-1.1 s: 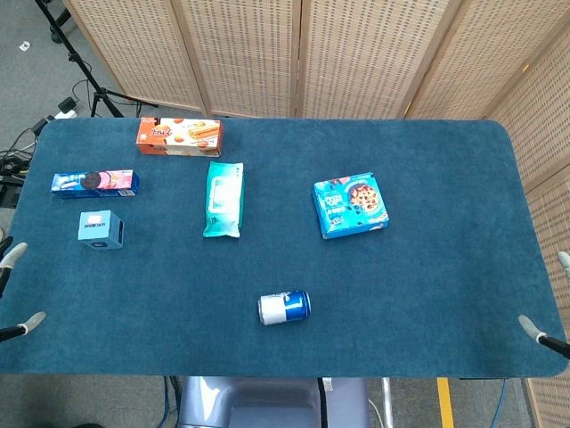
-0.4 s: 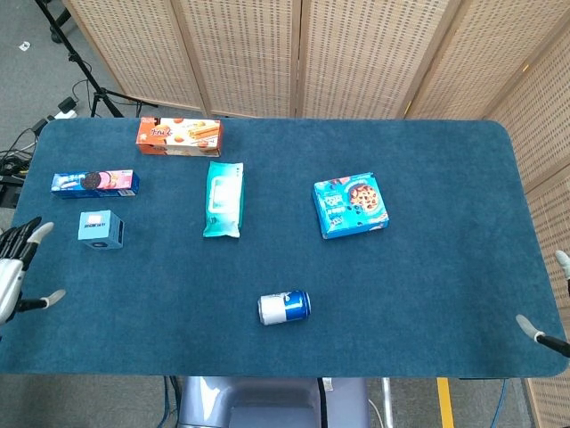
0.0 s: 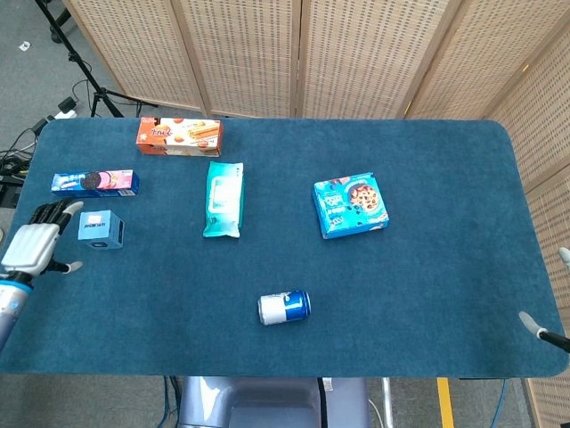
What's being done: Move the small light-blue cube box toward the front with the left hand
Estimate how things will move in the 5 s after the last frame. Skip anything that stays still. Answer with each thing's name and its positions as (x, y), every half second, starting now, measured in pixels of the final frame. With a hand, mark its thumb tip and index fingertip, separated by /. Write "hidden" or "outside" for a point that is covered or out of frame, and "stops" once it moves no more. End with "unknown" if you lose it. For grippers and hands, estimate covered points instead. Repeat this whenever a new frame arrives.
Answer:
small light-blue cube box: (101, 230) (101, 230) (102, 232) (130, 248) (156, 277) (161, 287) (149, 288) (147, 288) (146, 287) (150, 279) (157, 274)
left robot hand: (82, 264)/(83, 203) (99, 255)/(102, 200) (105, 247)/(107, 210) (126, 265)/(126, 225) (146, 294)/(148, 253) (148, 308)/(153, 263) (130, 321)/(138, 263) (136, 312)/(153, 254) (146, 304)/(164, 256) (147, 297)/(157, 259) (154, 291)/(156, 253)
right robot hand: (521, 313)/(560, 249) (519, 310)/(557, 247) (521, 310)/(560, 246) (521, 312)/(561, 248) (522, 313)/(563, 248) (524, 312)/(567, 249) (527, 313)/(568, 250) (533, 312)/(568, 251) stops

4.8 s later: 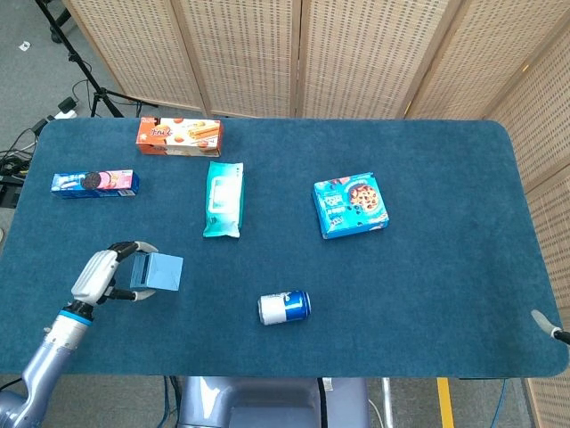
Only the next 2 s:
small light-blue cube box: (157, 272) (156, 276) (158, 282) stops
left robot hand: (155, 291)/(158, 251) (153, 292)/(153, 254) (154, 296)/(153, 259) (155, 303)/(149, 243) (131, 302)/(121, 238)

